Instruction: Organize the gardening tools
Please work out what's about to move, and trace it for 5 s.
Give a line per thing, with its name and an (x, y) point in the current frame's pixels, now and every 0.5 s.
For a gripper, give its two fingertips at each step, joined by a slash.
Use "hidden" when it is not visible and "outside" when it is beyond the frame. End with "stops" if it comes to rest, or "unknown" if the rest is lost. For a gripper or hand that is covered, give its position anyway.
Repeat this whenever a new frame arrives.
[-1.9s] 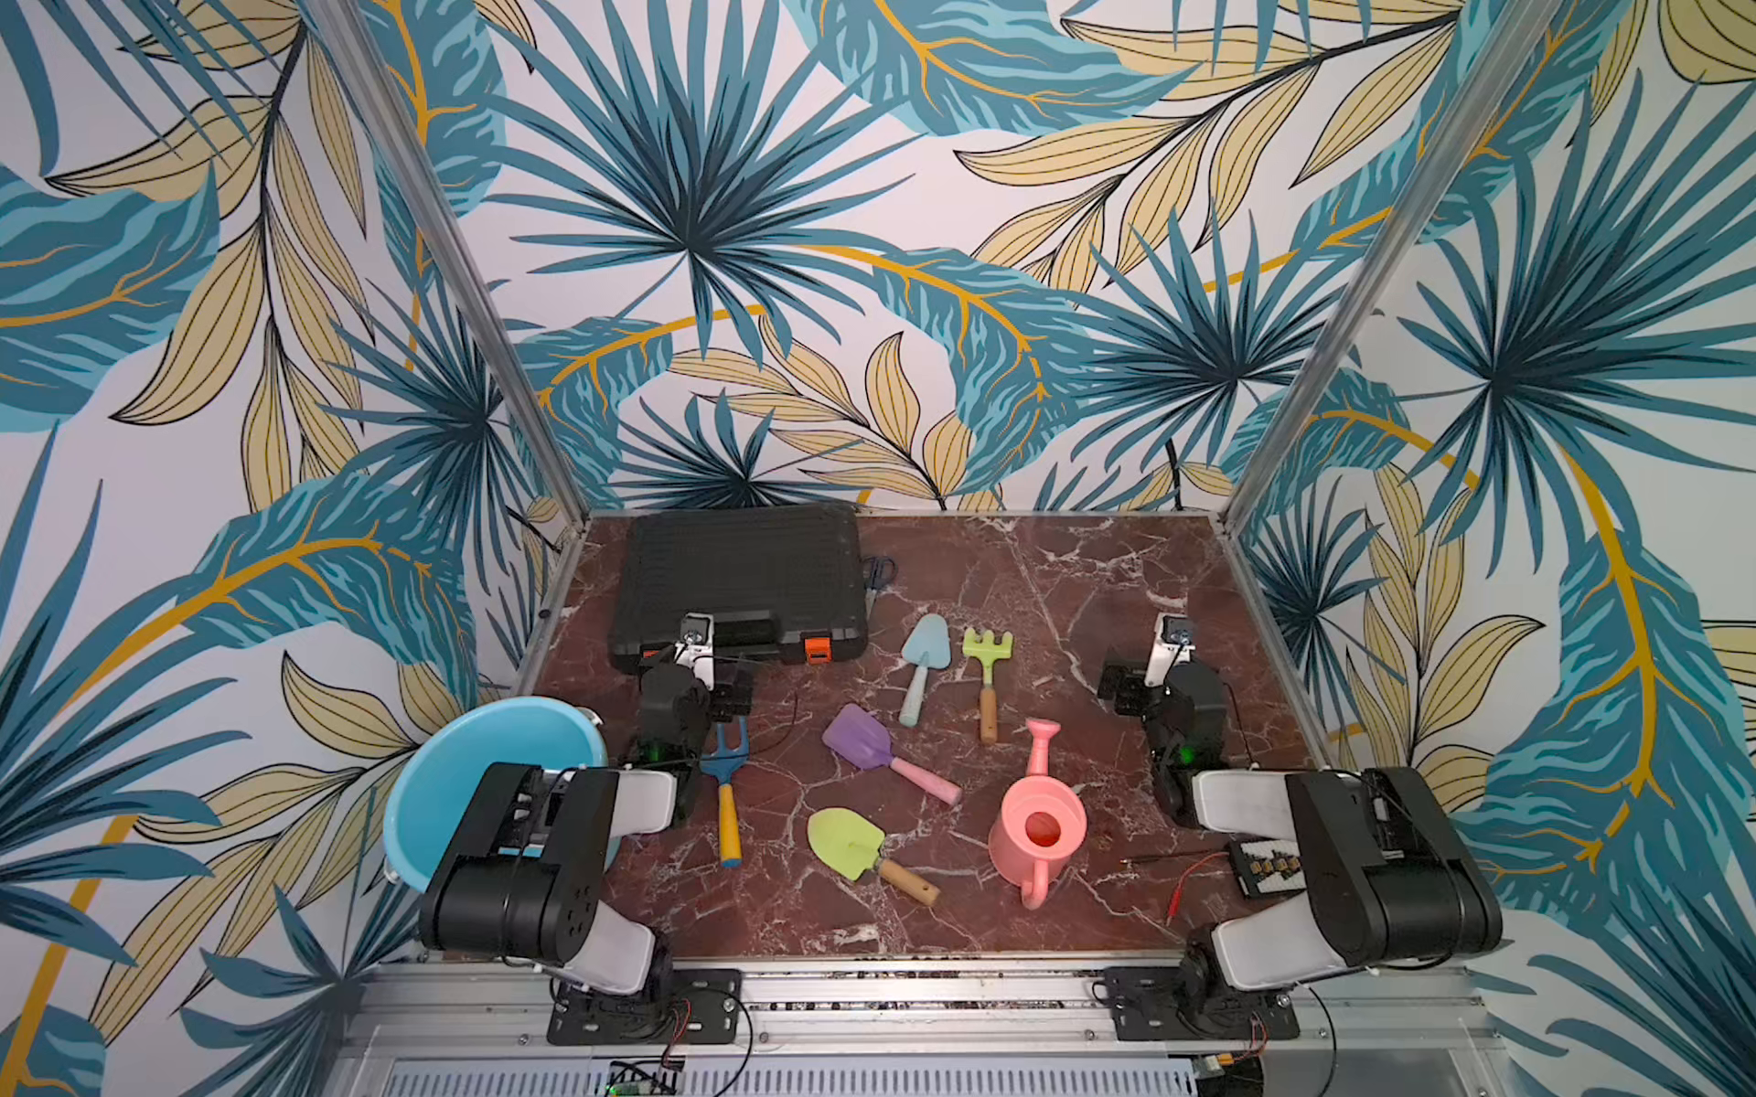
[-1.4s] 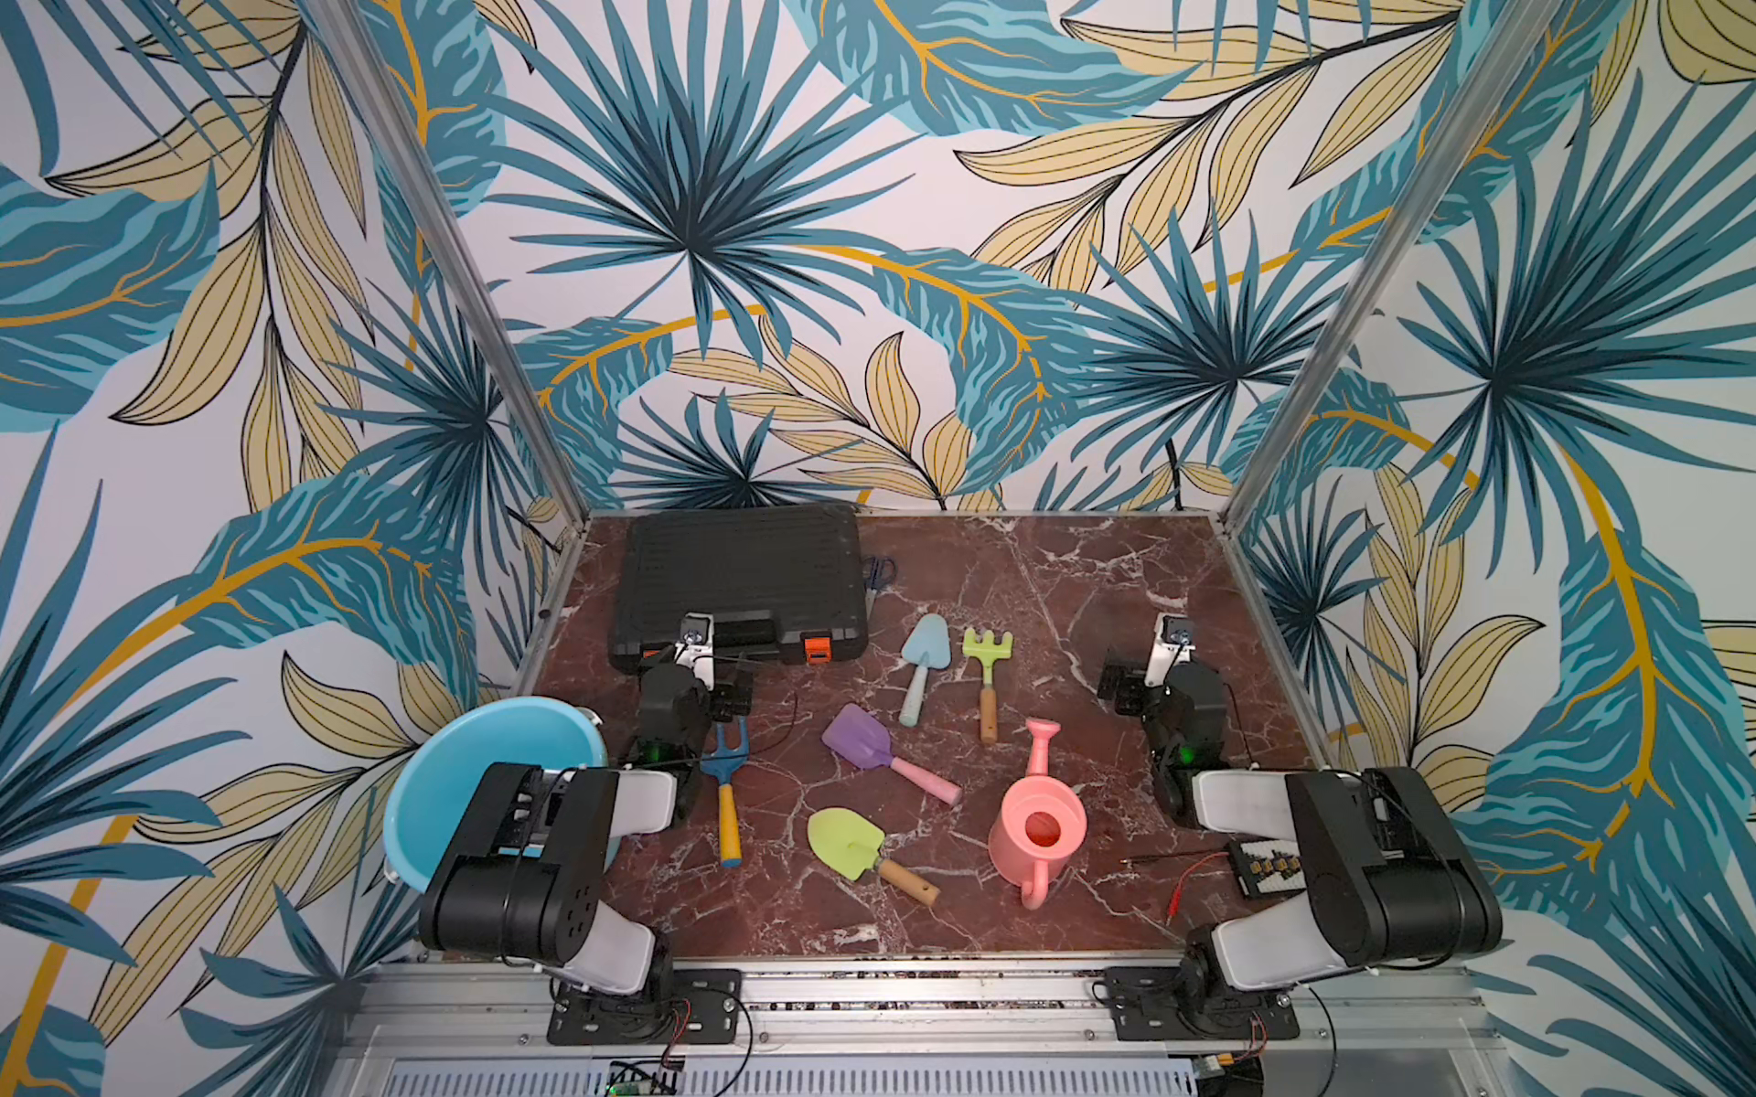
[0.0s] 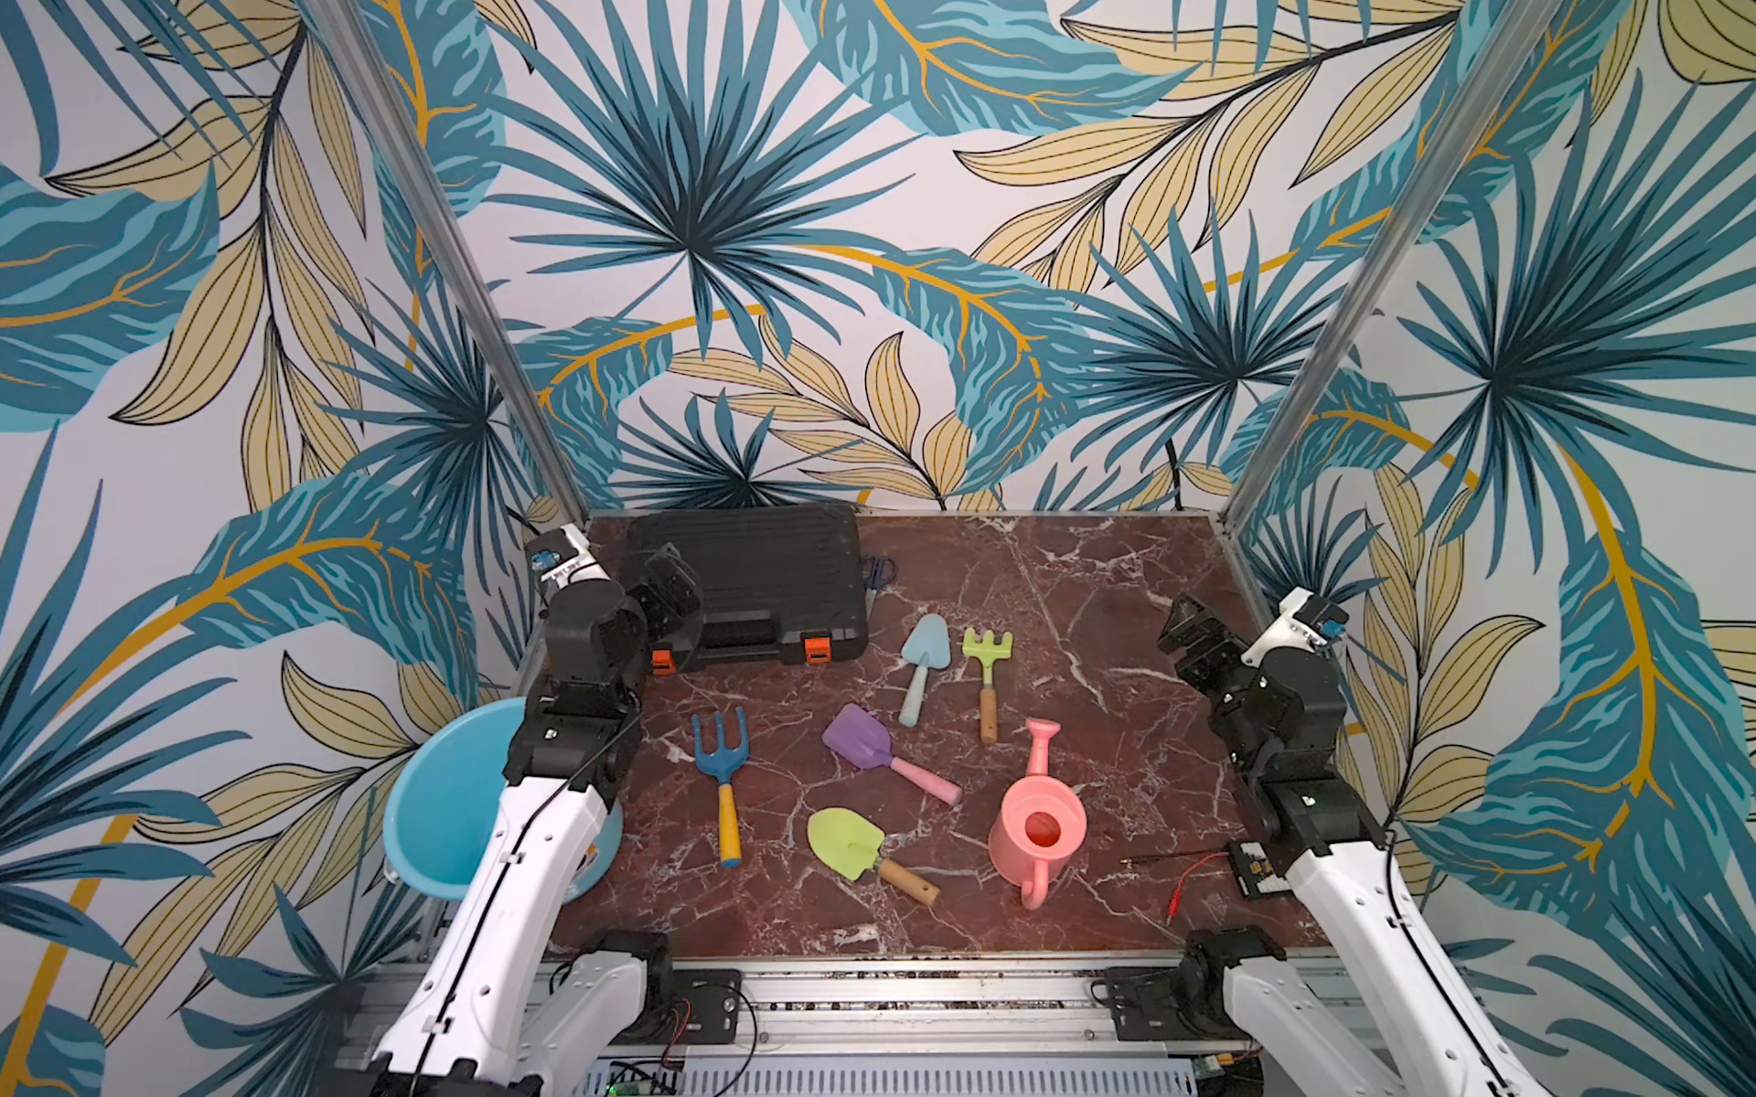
light blue bucket: (502, 798) (502, 798) (502, 798) (507, 807) (525, 800) (635, 664) (861, 574) (999, 573) (1027, 576) (1024, 574) (997, 573)
robot's left gripper: (601, 589)/(671, 550) (526, 724)/(605, 667) (550, 757)/(624, 710) (589, 753)/(613, 739) (592, 747)/(605, 739) (699, 628)/(713, 625) (968, 584)/(980, 590) (1076, 585)/(1087, 592) (1117, 593)/(1128, 599) (1058, 568)/(1069, 573) (1002, 574)/(1013, 578)
robot's right gripper: (1185, 593)/(1236, 630) (1073, 629)/(1120, 651) (999, 650)/(1051, 650) (990, 657)/(1045, 654) (991, 656)/(1046, 653) (1006, 645)/(1065, 645) (1108, 636)/(1179, 660) (1188, 646)/(1257, 688) stops

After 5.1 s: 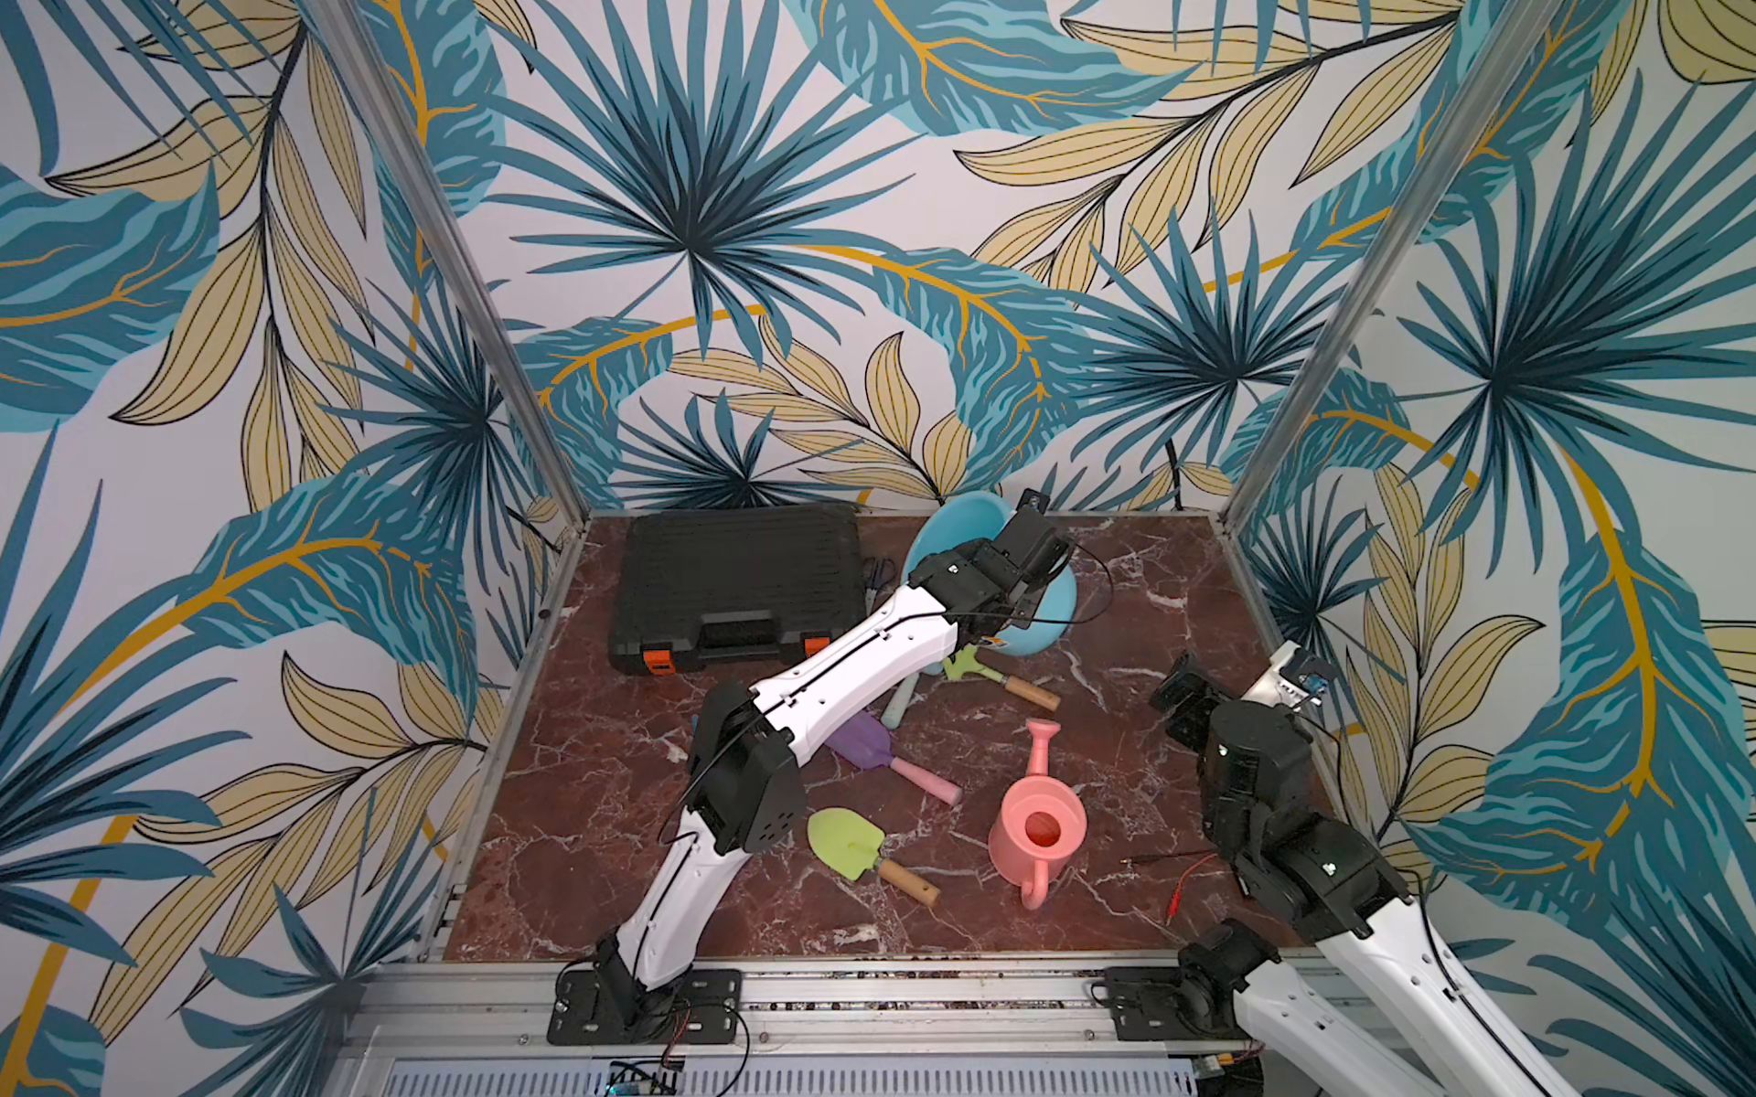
light blue bucket: (991, 573) (925, 565) (968, 563) (980, 561) (954, 553) (971, 551) stops
robot's left gripper: (996, 575)/(1007, 579) (964, 575)/(974, 581) (957, 569)/(988, 591) (970, 562)/(1012, 592) (948, 547)/(1020, 577) (831, 631)/(911, 646) (784, 670)/(864, 678) stops
robot's right gripper: (1185, 651)/(1255, 692) (1181, 651)/(1251, 692) (1177, 651)/(1247, 692) (1161, 648)/(1232, 686) (1117, 647)/(1189, 673) (1067, 669)/(1129, 679) (1046, 767)/(1109, 770) (1002, 823)/(1075, 817) (1002, 818)/(1076, 815) (1015, 842)/(1090, 830) (1032, 856)/(1069, 850)

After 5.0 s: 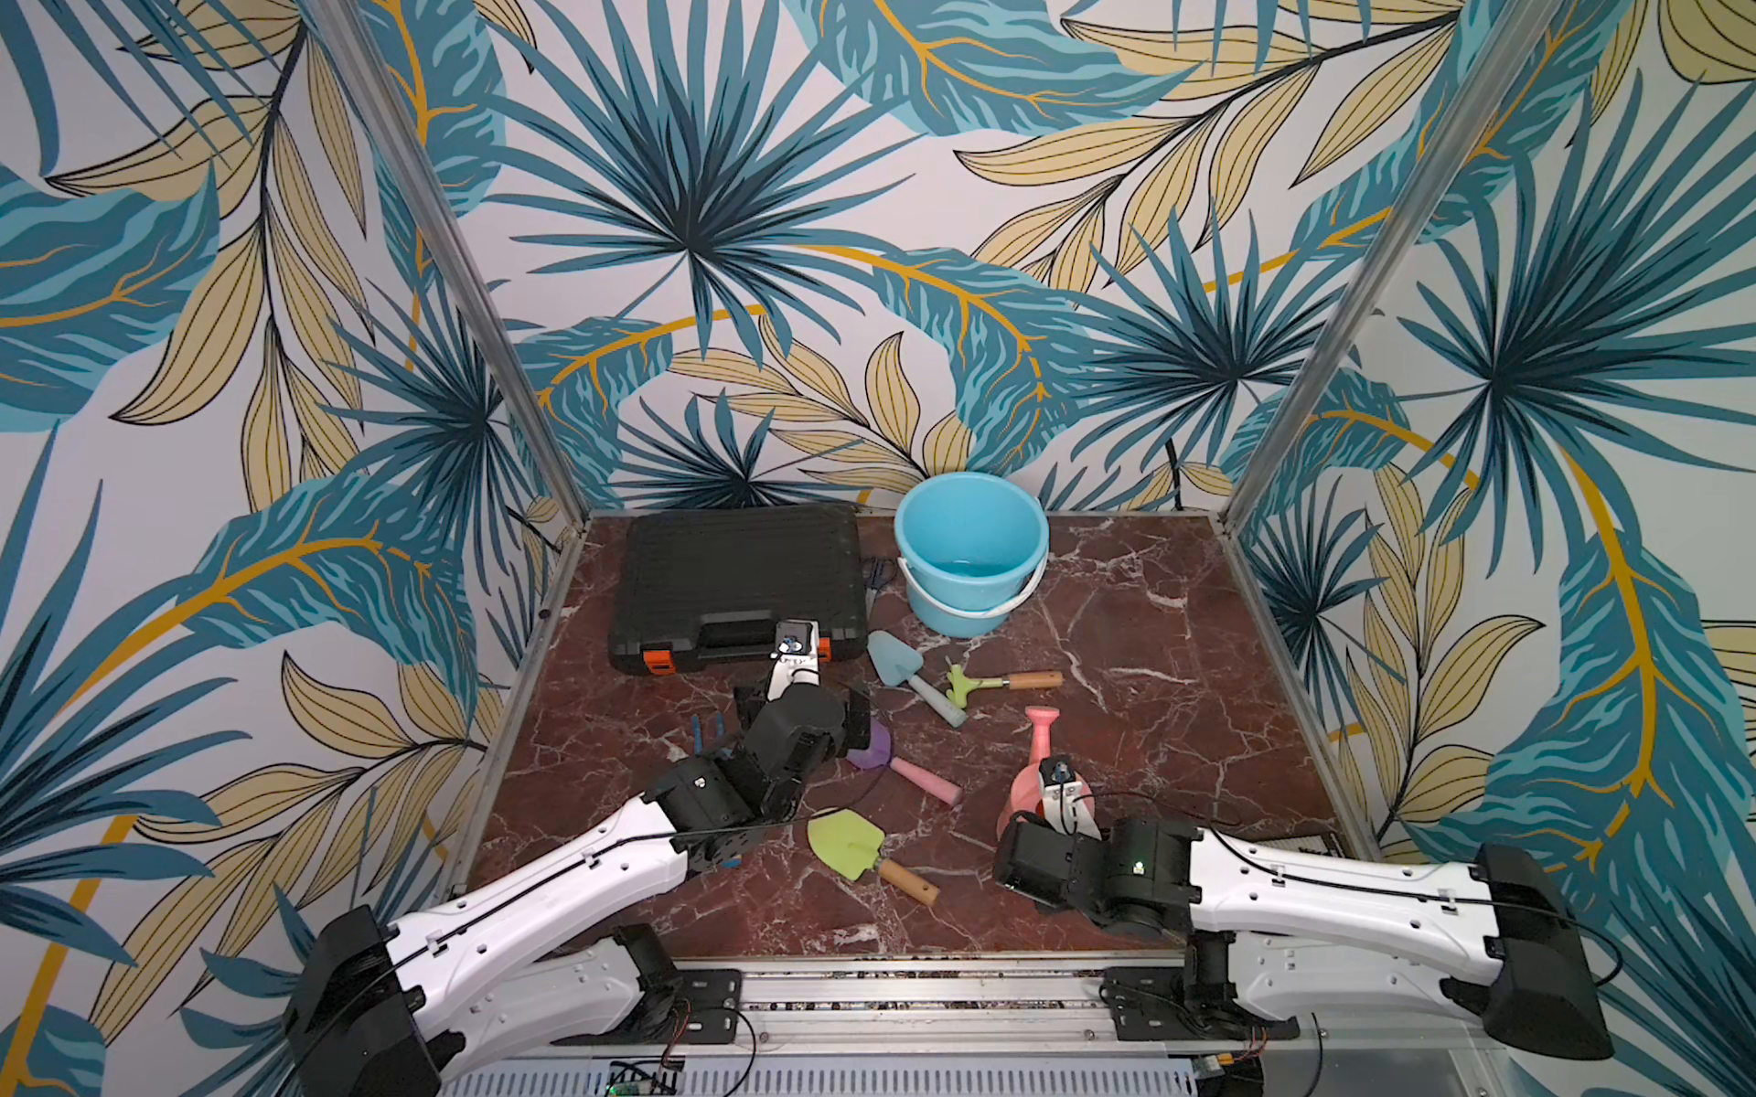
pink watering can: (1043, 806) (1050, 737) (1103, 608) (1099, 584) (1088, 584) stops
robot's right gripper: (1032, 856)/(1069, 850) (1048, 800)/(1061, 797) (1107, 652)/(1121, 652) (1095, 617)/(1106, 617) (1087, 612)/(1097, 612) (1077, 610)/(1115, 612) (1053, 599)/(1109, 604) (986, 647)/(1041, 643) (965, 673)/(1018, 666) (948, 721)/(999, 706) (952, 674)/(1008, 659)

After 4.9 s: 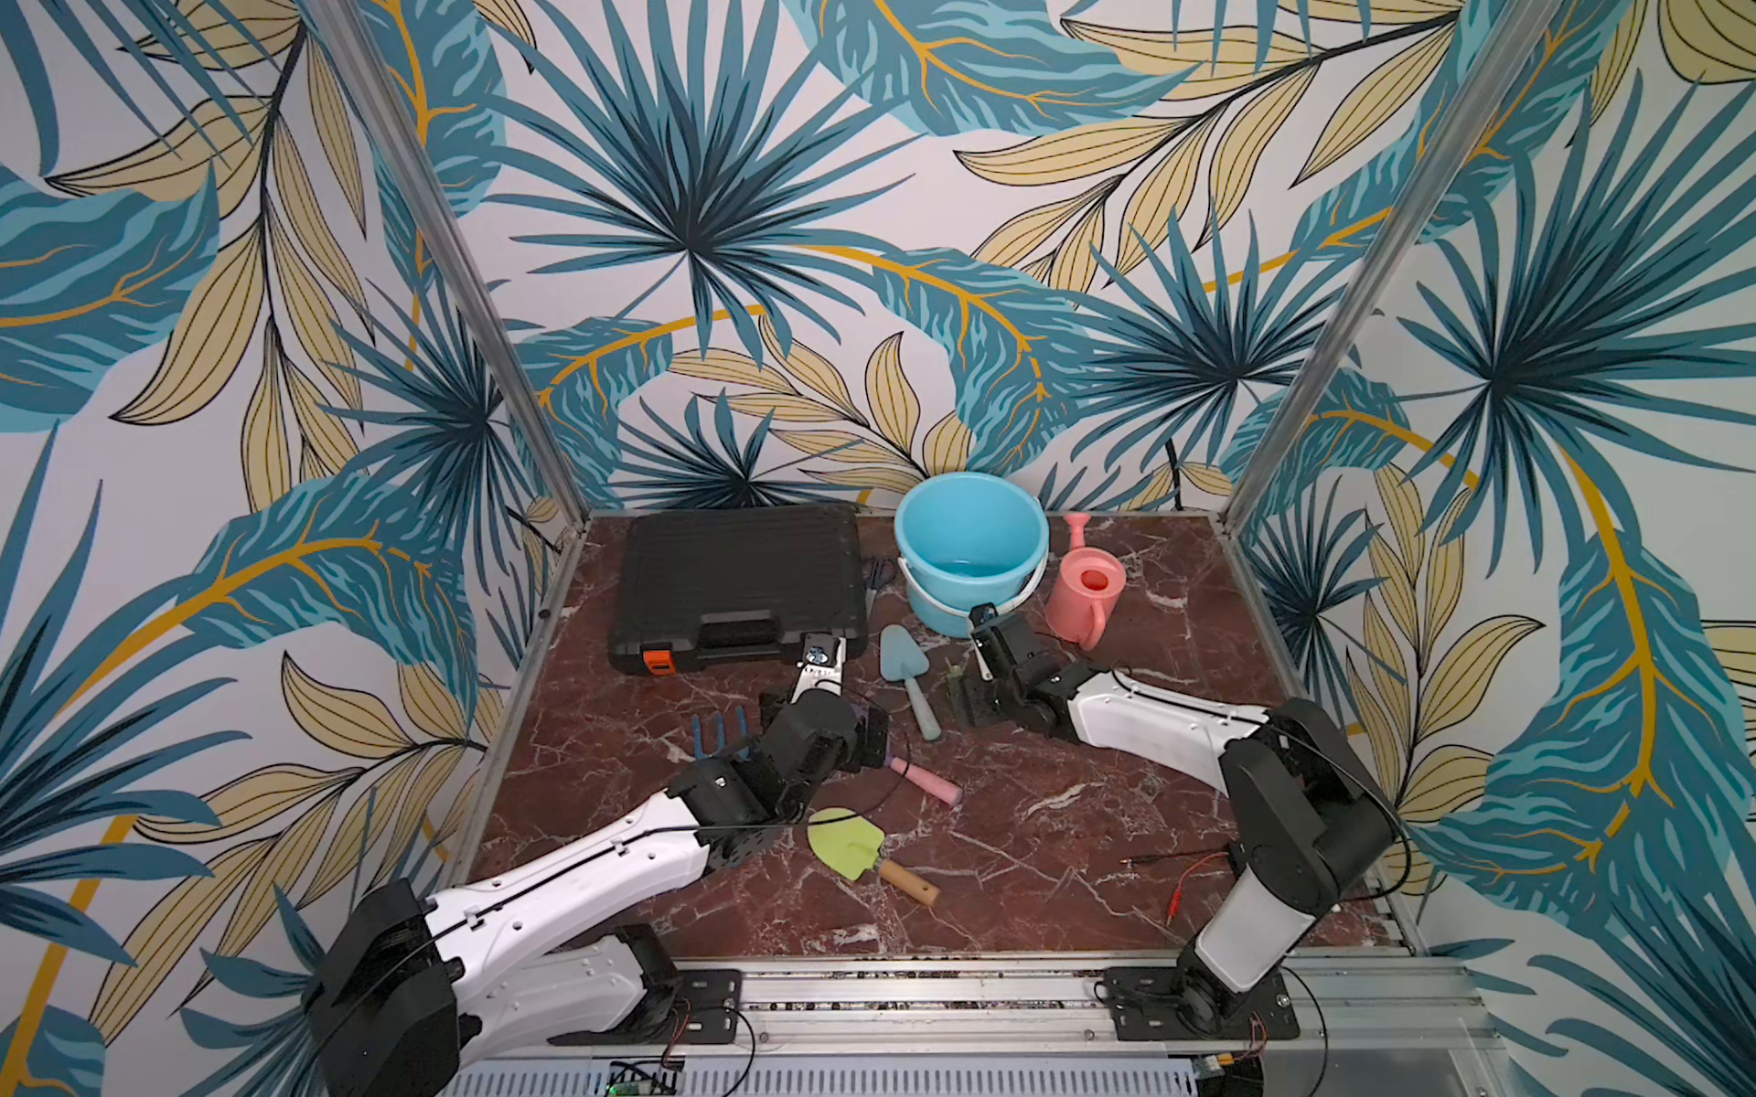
green rake with wooden handle: (993, 697) (990, 698) (984, 703) (974, 709) (967, 709) (969, 704) (971, 700) (971, 696) (964, 662) (946, 583) (945, 533)
robot's left gripper: (806, 689)/(881, 703) (806, 689)/(881, 703) (806, 689)/(881, 703) (807, 687)/(882, 702) (825, 686)/(898, 703) (908, 675)/(952, 681) (931, 671)/(958, 668) (938, 678)/(961, 674) (967, 670)/(969, 670) (940, 608)/(943, 608) (940, 432)/(944, 433)
robot's right gripper: (954, 686)/(1009, 670) (954, 677)/(1010, 665) (960, 724)/(1000, 714) (986, 742)/(995, 740) (962, 738)/(975, 732) (966, 750)/(979, 742) (974, 747)/(988, 740) (976, 744)/(990, 737) (976, 742)/(990, 735) (981, 730)/(1045, 709) (1000, 724)/(1067, 709)

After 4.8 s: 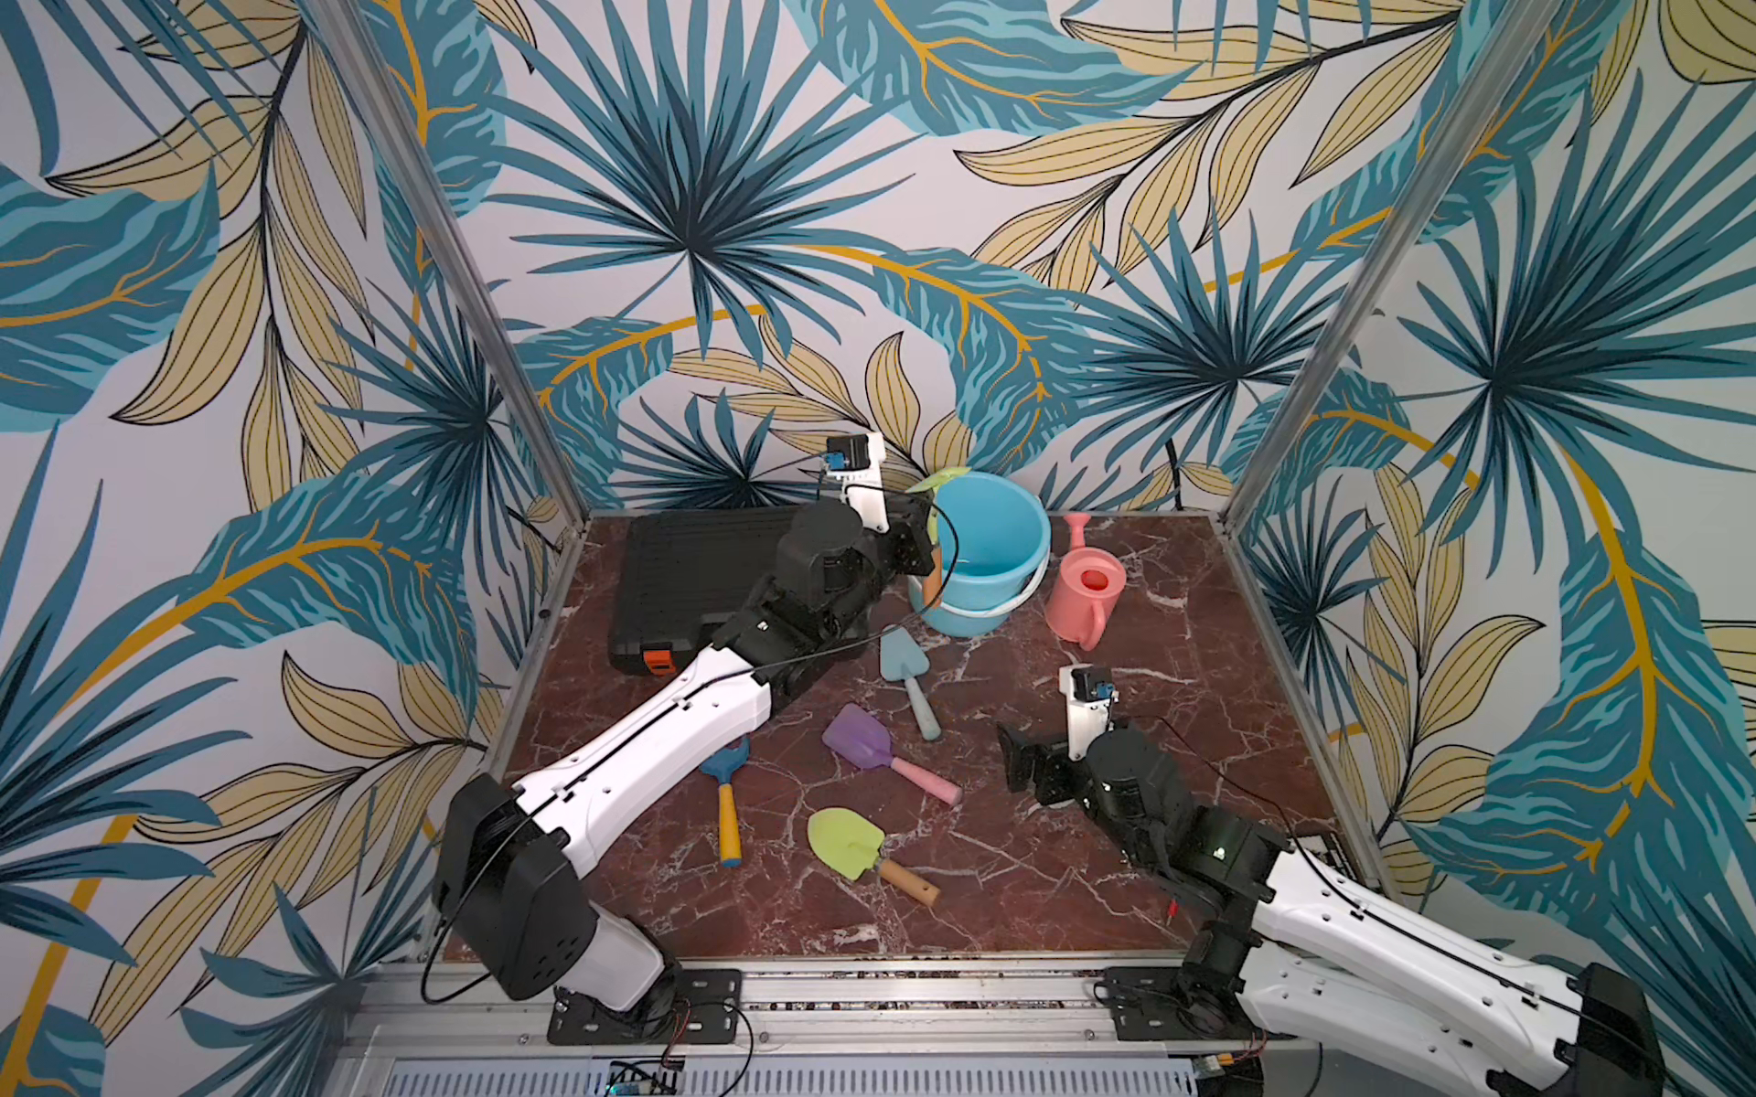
green rake with wooden handle: (936, 535) (959, 529) (982, 524) stops
light blue trowel: (908, 675) (908, 675) (908, 675) (908, 675) (908, 675) (908, 675) (907, 674) (904, 670) (908, 676) (903, 636) (897, 584)
robot's left gripper: (925, 491)/(930, 491) (973, 415)/(977, 415) (977, 483)/(1005, 484) (943, 451)/(999, 454) (855, 557)/(921, 556) (766, 642)/(836, 637) (769, 657)/(838, 655) (791, 659)/(852, 656) (853, 643)/(890, 637) (884, 636)/(887, 635) (872, 545)/(875, 545)
robot's right gripper: (999, 724)/(1066, 708) (997, 727)/(1065, 711) (994, 730)/(1061, 714) (988, 735)/(1055, 717) (954, 747)/(1008, 726) (898, 711)/(934, 696) (916, 722)/(931, 715) (921, 723)/(937, 715) (929, 742)/(944, 732) (930, 738)/(946, 728) (948, 719)/(1015, 693)

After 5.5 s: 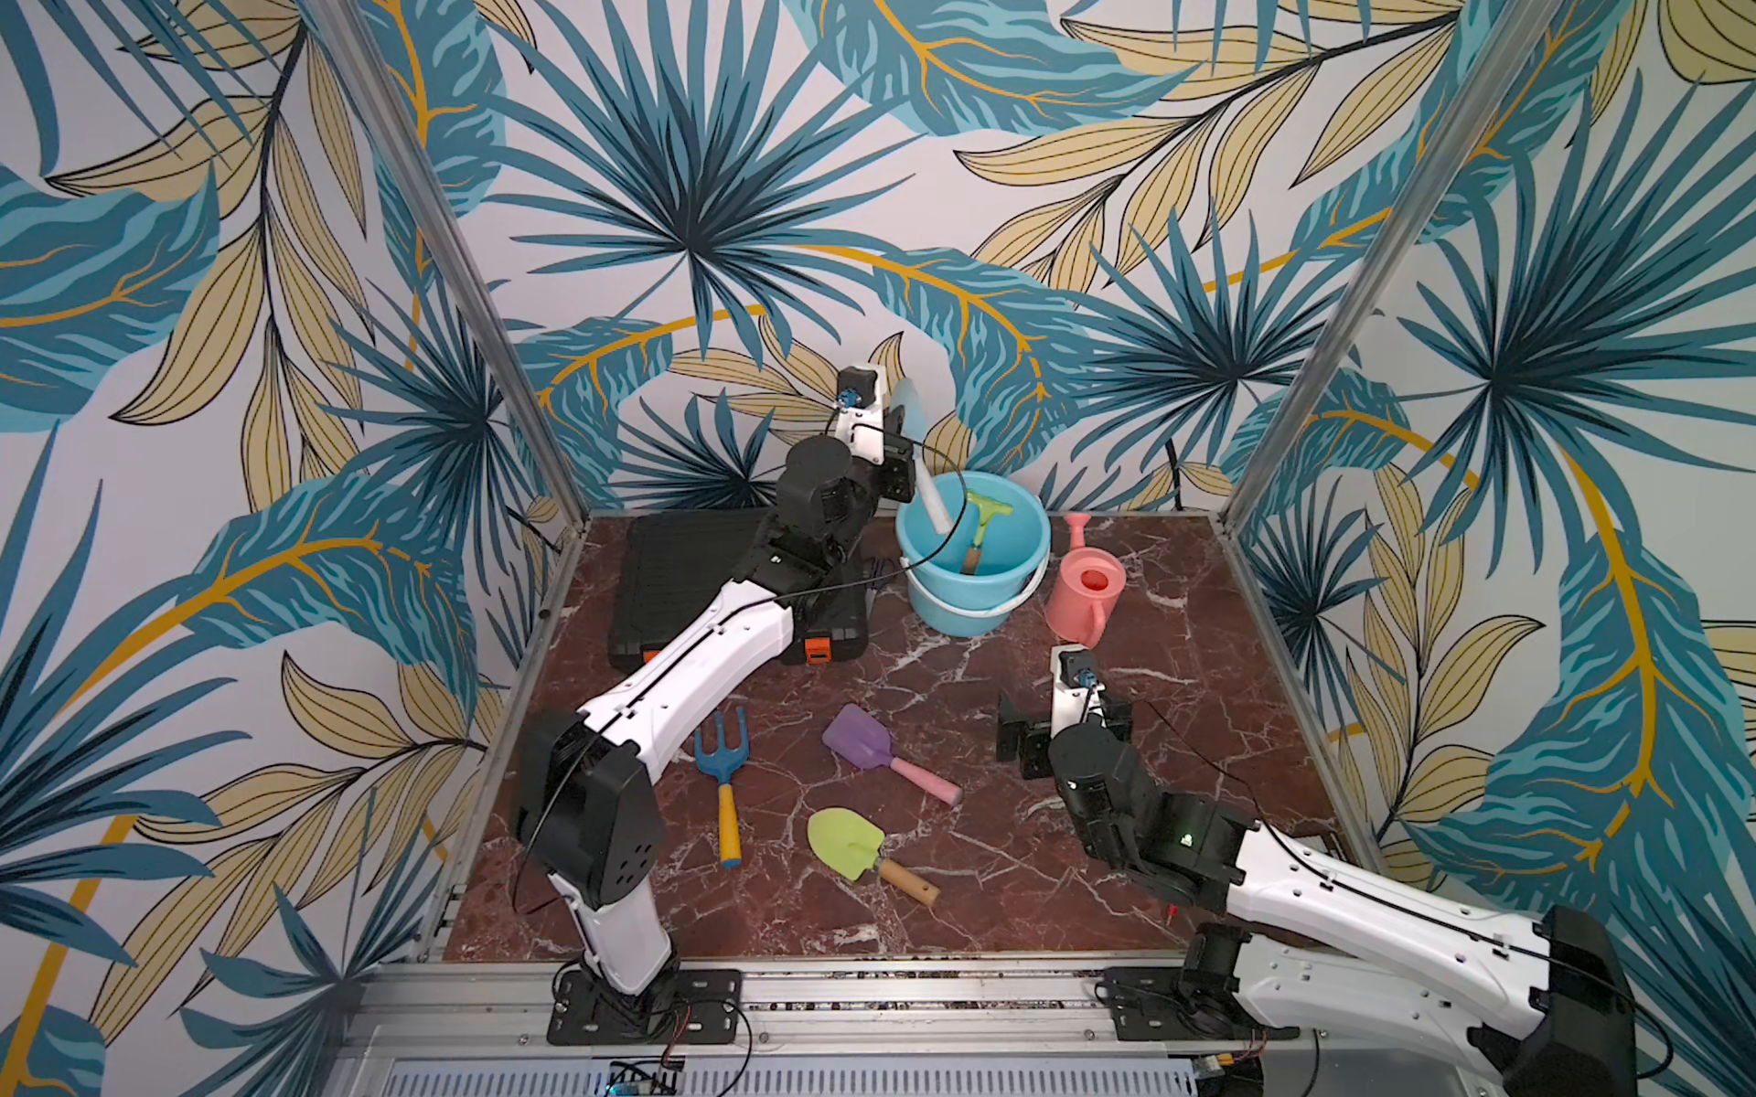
light blue trowel: (916, 461) (953, 491) (959, 535) (956, 552) stops
purple shovel with pink handle: (883, 751) (883, 751) (883, 751) (883, 751) (884, 751) (888, 748) (892, 746) (903, 715) (912, 694) (928, 617) (957, 466)
robot's left gripper: (900, 410)/(904, 411) (964, 420)/(967, 422) (957, 449)/(981, 467) (927, 462)/(977, 490) (853, 534)/(918, 542) (773, 636)/(836, 625) (797, 669)/(846, 659) (866, 701)/(897, 696) (894, 678)/(896, 678) (900, 593)/(905, 593) (928, 418)/(934, 419)
robot's right gripper: (1001, 691)/(1078, 681) (1003, 695)/(1080, 685) (998, 695)/(1075, 685) (987, 702)/(1061, 688) (917, 746)/(970, 718) (911, 800)/(948, 774) (921, 794)/(934, 785) (931, 770)/(945, 761) (934, 765)/(948, 755) (956, 742)/(1022, 717) (988, 724)/(1060, 709)

